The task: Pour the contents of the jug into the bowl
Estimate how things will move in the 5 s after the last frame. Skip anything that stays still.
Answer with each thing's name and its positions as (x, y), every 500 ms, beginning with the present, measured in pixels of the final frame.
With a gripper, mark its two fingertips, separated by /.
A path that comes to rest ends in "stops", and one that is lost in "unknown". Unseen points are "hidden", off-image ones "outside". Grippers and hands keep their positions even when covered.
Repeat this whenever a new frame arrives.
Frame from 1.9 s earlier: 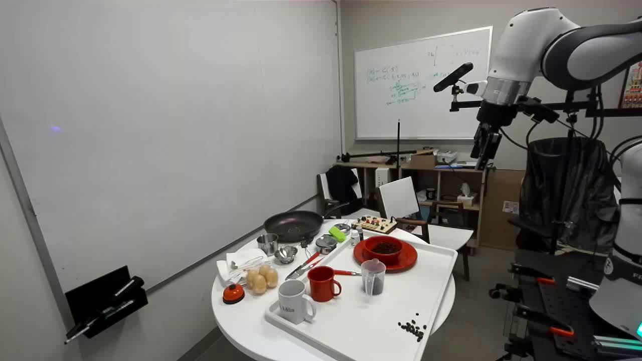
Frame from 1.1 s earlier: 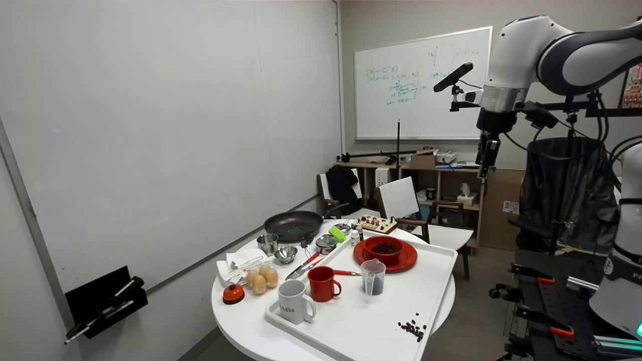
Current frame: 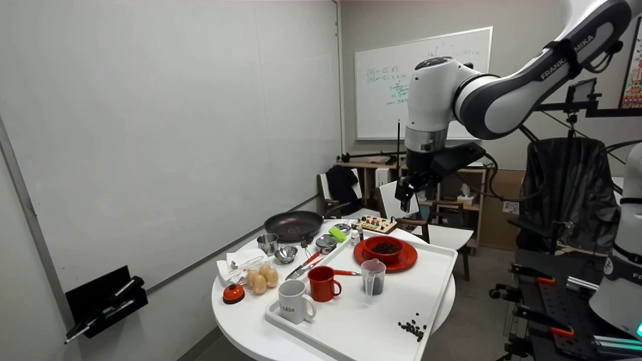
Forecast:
gripper: (426, 198)/(404, 210) (441, 201)/(414, 211) (443, 230)/(414, 238) (420, 246)/(391, 249) (415, 247)/(385, 247) (394, 258)/(366, 250) (394, 266)/(370, 257) (392, 273)/(363, 270) (395, 271)/(367, 269) (393, 273)/(365, 270) (393, 277)/(367, 274)

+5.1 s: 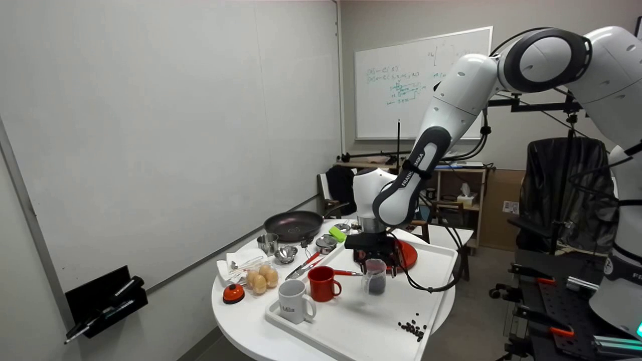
gripper: (392, 276)/(365, 273) (382, 273)/(356, 269) (374, 272)/(351, 264) (378, 277)/(356, 267) (376, 280)/(363, 274) (371, 281)/(369, 280) (372, 282)/(370, 281) (379, 283)/(364, 278) (375, 279)/(362, 274) (371, 276)/(364, 273) (369, 266)/(362, 264)

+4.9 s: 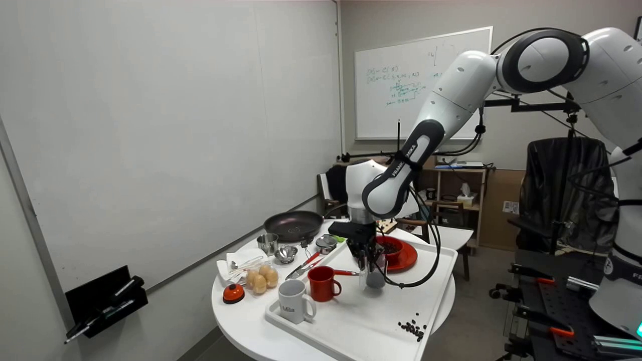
clear plastic measuring jug: (374, 270) (378, 253) (383, 250) (383, 251) (381, 249) (379, 247) (376, 245) (376, 241) (375, 237) (373, 233) (373, 232)
gripper: (369, 271)/(363, 269) (374, 251)/(367, 248) (382, 246)/(375, 244) (383, 245)/(375, 245) (382, 243)/(374, 242) (379, 233)/(371, 232) (379, 236)/(372, 235) (380, 235)/(372, 234) (378, 226)/(371, 225) (376, 221)/(369, 220) (376, 218)/(369, 217)

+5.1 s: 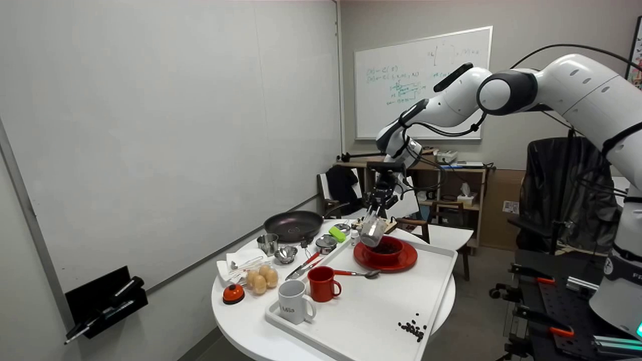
clear plastic measuring jug: (373, 232) (378, 229) (375, 220) (375, 214) (375, 225) (377, 237) (378, 233) (373, 226) (370, 221) (372, 213) (370, 209)
gripper: (377, 218)/(370, 217) (383, 217)/(376, 216) (382, 207)/(376, 205) (382, 203)/(376, 201) (383, 211)/(376, 210) (382, 226)/(376, 225) (384, 221)/(378, 219) (382, 213)/(376, 212) (378, 209)/(372, 207) (381, 202)/(376, 200) (380, 199)/(375, 197)

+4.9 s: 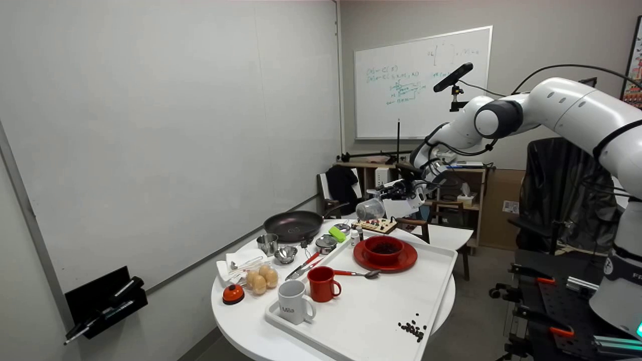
clear plastic measuring jug: (370, 210) (371, 208) (372, 207) (371, 205) (371, 203) (371, 201) (370, 201) (368, 213) (366, 228) (364, 248) (368, 260)
gripper: (380, 199)/(375, 197) (382, 198)/(377, 196) (383, 197)/(378, 195) (383, 195)/(378, 193) (383, 192)/(378, 190) (383, 192)/(379, 190) (383, 192)/(378, 190) (380, 201)/(374, 199) (375, 215)/(369, 213) (368, 232)/(361, 231) (370, 253)/(362, 254)

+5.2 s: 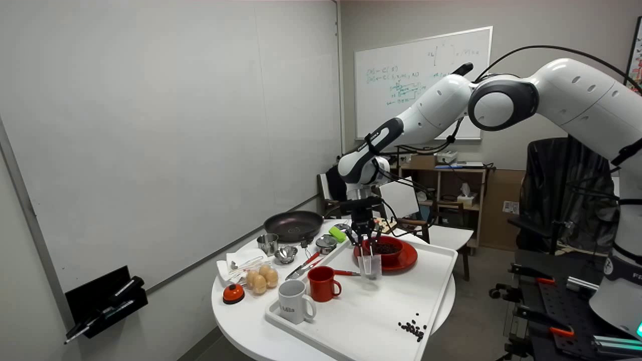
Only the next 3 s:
clear plastic measuring jug: (370, 263) (374, 261) (374, 258) (372, 261) (373, 270) (376, 272) (378, 274)
gripper: (373, 257)/(365, 258) (377, 256)/(370, 258) (378, 252)/(371, 254) (374, 257)/(366, 258) (375, 268)/(367, 269) (379, 270)/(366, 273) (381, 253)/(356, 257)

